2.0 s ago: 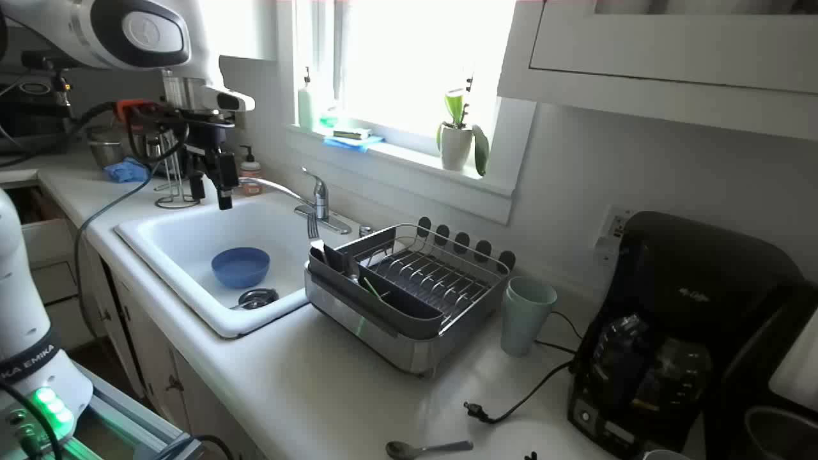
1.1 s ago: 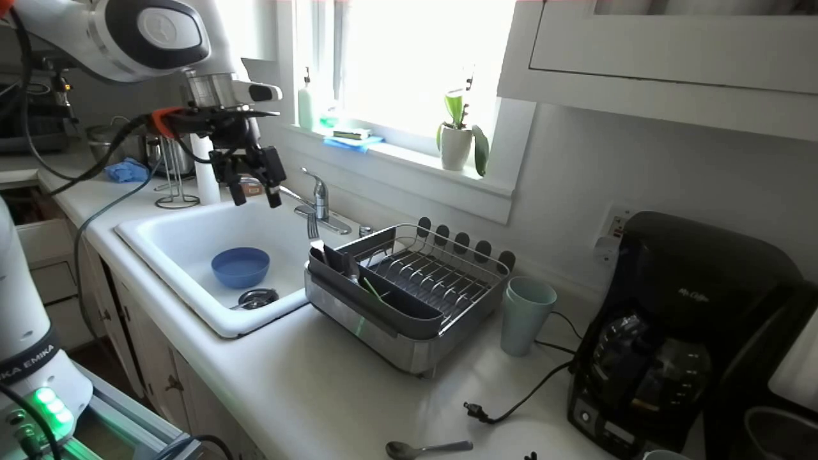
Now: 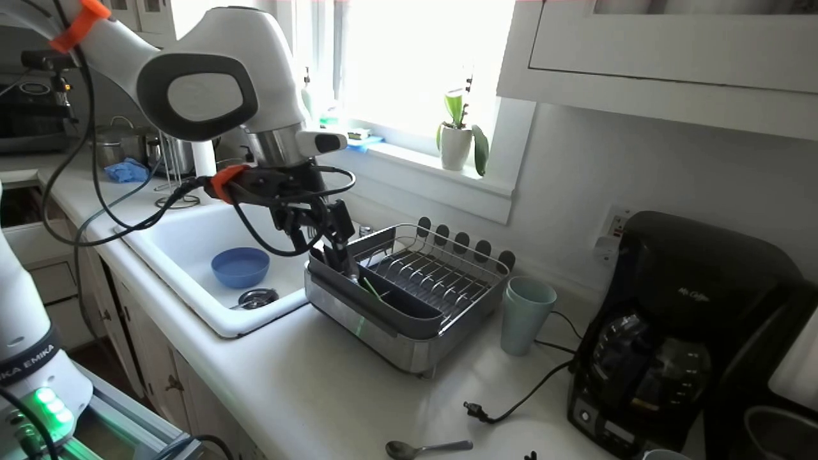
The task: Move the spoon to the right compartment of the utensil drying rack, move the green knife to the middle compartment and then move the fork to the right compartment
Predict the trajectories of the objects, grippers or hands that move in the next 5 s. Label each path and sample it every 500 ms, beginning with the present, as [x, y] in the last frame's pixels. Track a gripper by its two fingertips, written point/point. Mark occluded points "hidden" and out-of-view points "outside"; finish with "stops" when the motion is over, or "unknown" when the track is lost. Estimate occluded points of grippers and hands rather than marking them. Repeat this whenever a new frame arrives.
metal spoon: [359, 289] [359, 289] [359, 289] [359, 289] [359, 289] [371, 272] [383, 253] [404, 245] [406, 259] [401, 280] [395, 301]
gripper: [341, 259]/[305, 251] [351, 265]/[314, 255] [360, 265]/[328, 251] [360, 268]/[342, 261] [357, 268]/[353, 266] [370, 253]/[368, 252] [375, 223]/[373, 222] [394, 206]/[392, 205] [396, 228]/[393, 226] [396, 248]/[393, 246] [396, 272]/[387, 265]

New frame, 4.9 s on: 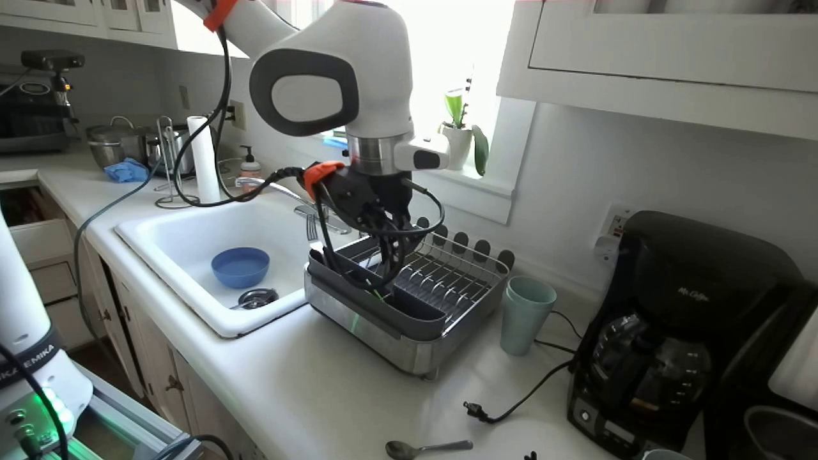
gripper: [396, 270]/[389, 264] [396, 282]/[377, 263] [399, 291]/[377, 265] [386, 296]/[366, 271] [372, 306]/[363, 287] [381, 297]/[373, 278] [383, 291]/[379, 280] [384, 292]/[379, 280] [385, 294]/[376, 275] [386, 289]/[372, 270] [387, 287]/[370, 273]

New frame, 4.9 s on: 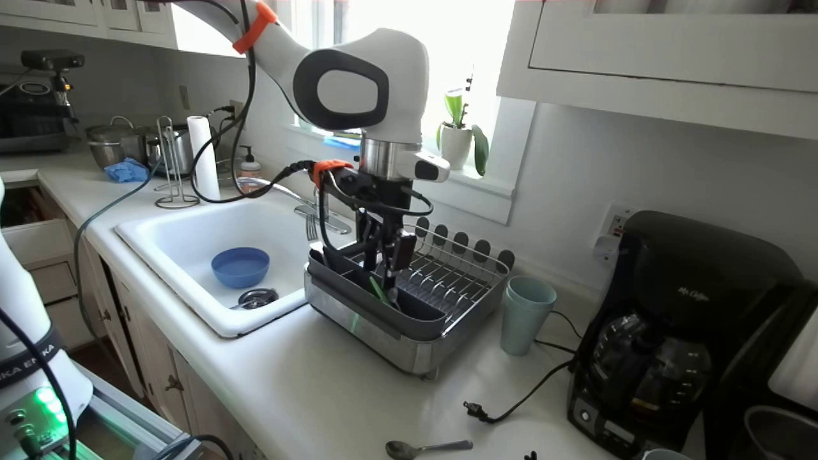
green knife: [385, 300] [385, 300] [386, 302] [390, 300] [393, 298] [397, 285] [392, 247] [374, 209] [348, 210] [345, 238] [351, 265]
gripper: [387, 288]/[370, 272] [385, 289]/[367, 278] [381, 288]/[371, 284] [387, 279]/[385, 278] [392, 274]/[390, 273] [390, 250]/[388, 250] [383, 207]/[381, 207] [362, 160]/[359, 160] [339, 166]/[337, 166] [341, 197]/[339, 197] [349, 219]/[337, 217]

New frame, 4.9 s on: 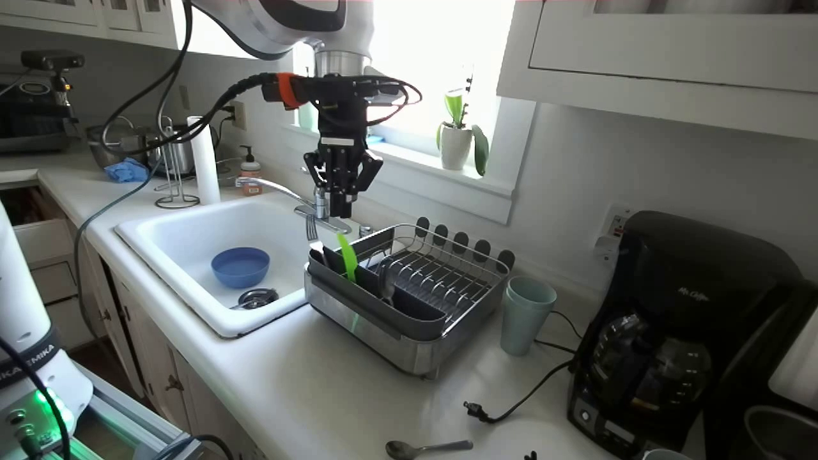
gripper: [346, 218]/[337, 217] [359, 210]/[332, 204] [337, 215]/[309, 201] [318, 225]/[296, 211] [321, 225]/[312, 220] [318, 222]/[317, 221] [327, 210]/[326, 210] [335, 190]/[333, 189] [328, 203]/[312, 193] [321, 218]/[291, 203] [312, 235]/[291, 224]

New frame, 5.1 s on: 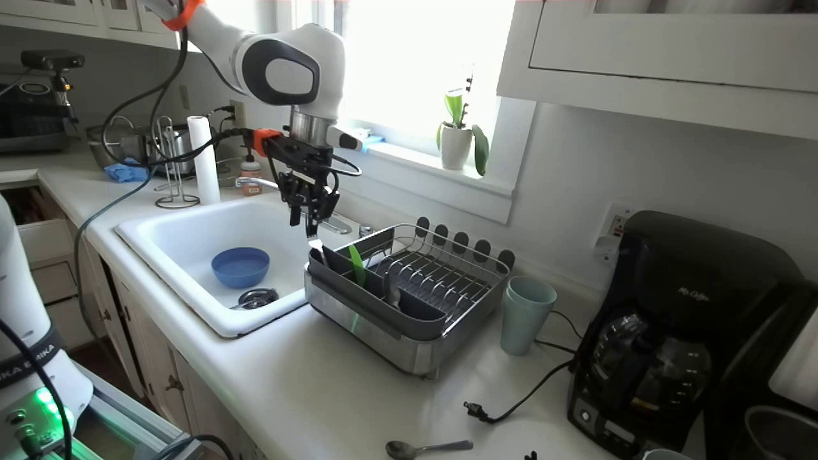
metal fork: [320, 248] [322, 247] [330, 247] [331, 236] [339, 222] [364, 219] [394, 236] [388, 253] [388, 264] [389, 275] [390, 283]
gripper: [312, 234]/[296, 226] [315, 231]/[313, 230] [326, 228]/[325, 228] [325, 211]/[324, 210] [329, 179]/[328, 179] [351, 171]/[350, 170] [376, 190]/[374, 190] [377, 216]/[376, 215] [381, 237]/[380, 236] [383, 250]/[382, 249] [384, 263]/[380, 261]

